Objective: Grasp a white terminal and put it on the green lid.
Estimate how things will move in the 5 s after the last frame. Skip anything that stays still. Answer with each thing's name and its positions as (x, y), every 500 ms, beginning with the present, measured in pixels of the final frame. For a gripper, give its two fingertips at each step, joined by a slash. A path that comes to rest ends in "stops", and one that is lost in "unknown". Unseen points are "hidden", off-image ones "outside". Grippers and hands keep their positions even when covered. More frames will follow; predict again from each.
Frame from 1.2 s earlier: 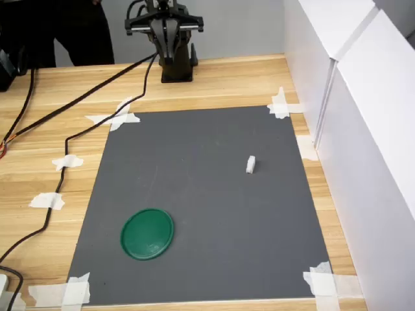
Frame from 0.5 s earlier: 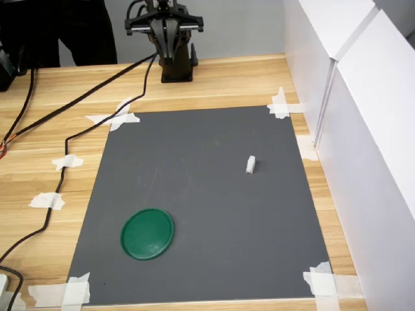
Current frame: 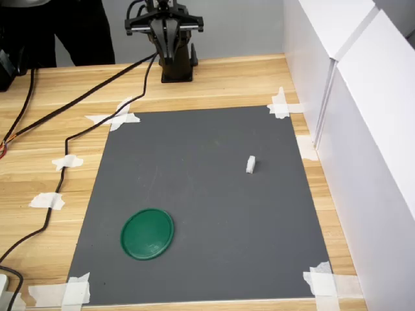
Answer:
white terminal block: (251, 165) (251, 165) (251, 165) (251, 165) (251, 165) (251, 165) (251, 165) (251, 165) (251, 165) (250, 165) (240, 165)
gripper: (170, 64)/(170, 64) (170, 64)/(170, 64) (171, 66)/(171, 66) (173, 68)/(173, 68) (160, 70)/(160, 70) (180, 94)/(168, 98) (237, 106)/(201, 123) (263, 143)/(225, 154) (263, 157)/(231, 165) (256, 162)/(234, 168) (245, 164)/(240, 166)

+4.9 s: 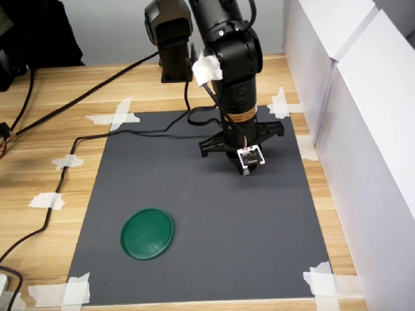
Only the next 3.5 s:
white terminal block: (245, 167) (213, 165) (145, 192) (146, 219) hidden (145, 217) stops
gripper: (247, 167)/(241, 168) (211, 164)/(206, 166) (151, 190)/(143, 193) (152, 221)/(141, 225) (157, 210)/(113, 224) (100, 124)/(40, 124) (122, 22)/(121, 22) (144, 56)/(144, 56)

